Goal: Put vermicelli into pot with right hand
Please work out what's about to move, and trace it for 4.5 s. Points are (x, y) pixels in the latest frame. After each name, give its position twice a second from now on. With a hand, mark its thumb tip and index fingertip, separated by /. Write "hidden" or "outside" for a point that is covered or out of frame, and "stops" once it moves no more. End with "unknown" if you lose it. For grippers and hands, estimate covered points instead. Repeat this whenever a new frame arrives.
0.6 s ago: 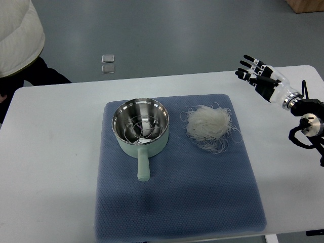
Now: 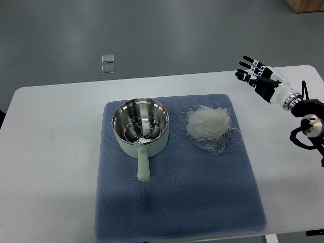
white vermicelli bundle: (209, 126) (209, 126) (209, 126) (209, 126) (209, 126) (208, 124) (201, 114) (178, 116) (154, 118) (140, 119)
black and white robot hand: (238, 76)/(244, 57) (237, 76)/(242, 56) (233, 77)/(238, 56) (223, 91)/(219, 65) (216, 123)/(198, 95) (217, 128)/(201, 104) (207, 110)/(200, 90) (186, 110)/(173, 84) (166, 109)/(146, 79) (166, 89)/(151, 55)

